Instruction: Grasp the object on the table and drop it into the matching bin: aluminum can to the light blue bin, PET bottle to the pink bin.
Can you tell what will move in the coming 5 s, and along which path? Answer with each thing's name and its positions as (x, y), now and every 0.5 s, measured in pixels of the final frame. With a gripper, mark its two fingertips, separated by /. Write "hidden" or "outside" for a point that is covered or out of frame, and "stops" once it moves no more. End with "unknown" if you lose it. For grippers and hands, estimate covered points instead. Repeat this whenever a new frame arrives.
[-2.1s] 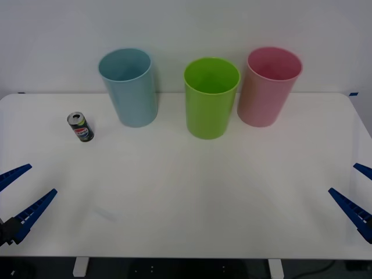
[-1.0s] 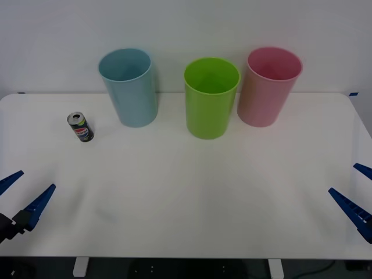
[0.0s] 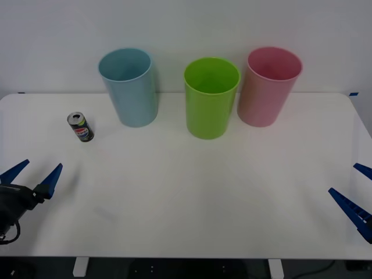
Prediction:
black Pepsi aluminum can: (81, 127) (81, 127) (81, 127) (81, 127) (81, 127) (81, 127) (81, 127) (81, 127) (81, 126) (75, 124) (65, 117)
robot's left gripper: (59, 167)/(29, 164) (66, 157)/(35, 156) (75, 148)/(45, 148) (83, 140)/(54, 140) (92, 132)/(63, 133) (96, 126)/(67, 127) (98, 125)/(69, 126) (88, 125)/(77, 126) (85, 126)/(83, 126) (81, 123)/(79, 123) (71, 114)/(70, 114)

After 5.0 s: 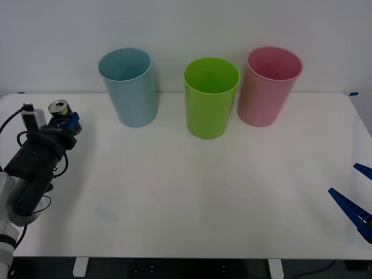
black Pepsi aluminum can: (65, 117) (57, 98) (55, 73) (65, 47) (90, 36) (110, 32) hidden hidden hidden hidden hidden
robot's left gripper: (71, 114)/(70, 114) (64, 94)/(62, 94) (60, 66)/(58, 66) (72, 40)/(70, 40) (99, 31)/(97, 31) (119, 28)/(117, 28) (125, 29)/(123, 29) (131, 29)/(117, 28) (140, 32)/(109, 30) (137, 37)/(107, 36) (110, 53)/(81, 50)

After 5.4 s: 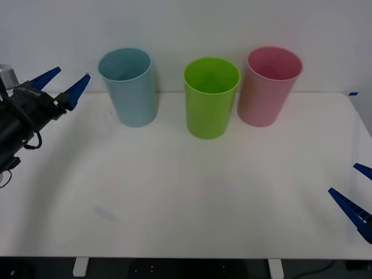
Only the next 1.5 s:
robot's left gripper: (89, 74)/(62, 68) (65, 107)/(39, 95) (39, 154)/(11, 132) (25, 180)/outside

